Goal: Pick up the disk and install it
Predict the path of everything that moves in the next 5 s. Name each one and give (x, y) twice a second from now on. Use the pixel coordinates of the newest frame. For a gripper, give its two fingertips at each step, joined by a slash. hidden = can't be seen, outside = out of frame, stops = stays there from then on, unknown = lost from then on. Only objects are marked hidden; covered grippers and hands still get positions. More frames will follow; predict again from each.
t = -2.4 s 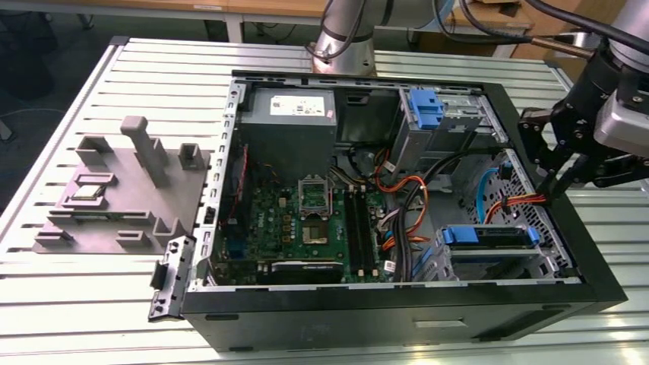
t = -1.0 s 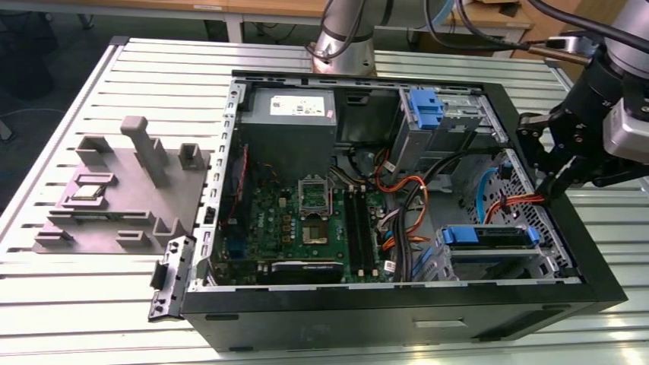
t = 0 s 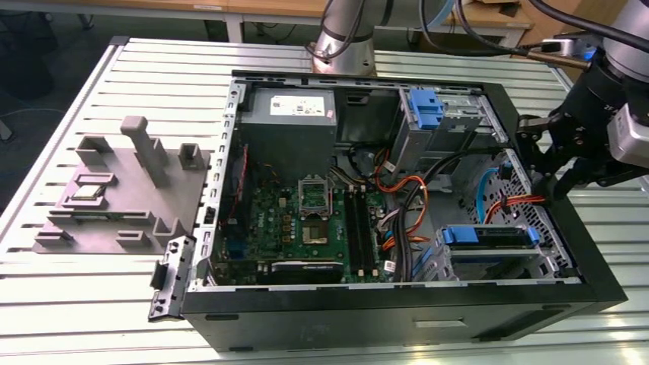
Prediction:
gripper: (539, 189)/(559, 194) (539, 191)/(560, 195) (541, 193)/(560, 196) (549, 193)/(557, 195) (551, 191)/(559, 193) (552, 191)/(559, 192) (551, 191)/(557, 192) (539, 192)/(545, 193) (539, 194)/(546, 195) stops

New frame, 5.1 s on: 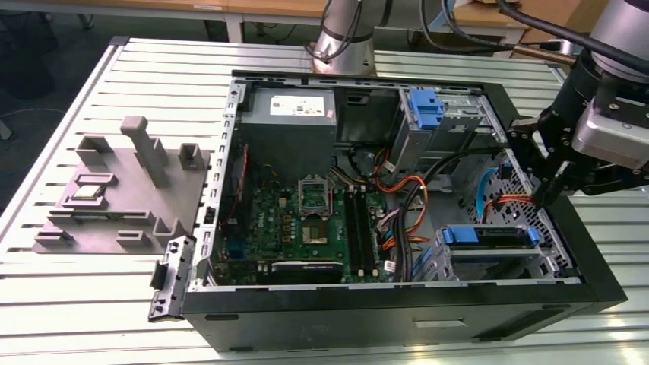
gripper: (541, 198)/(547, 201) (541, 198)/(547, 201) (541, 198)/(547, 201) (541, 198)/(547, 201) (540, 200)/(546, 203) (540, 202)/(546, 205) (535, 203)/(541, 207) (530, 204)/(536, 207) (530, 205)/(536, 209) stops

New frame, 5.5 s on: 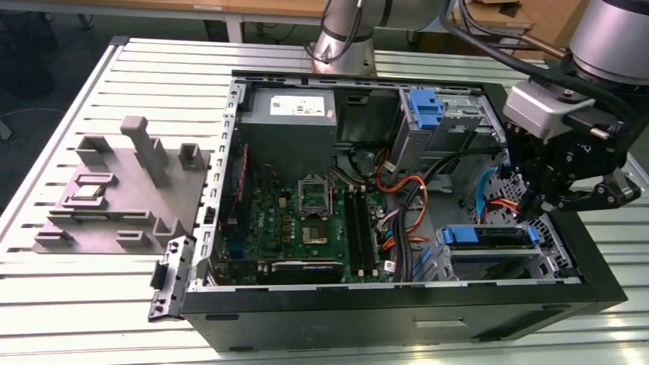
gripper: (528, 211)/(533, 215) (527, 213)/(531, 217) (525, 215)/(529, 219) (523, 217)/(526, 222) (521, 219)/(523, 223) (520, 219)/(523, 223) (518, 216)/(520, 221) stops

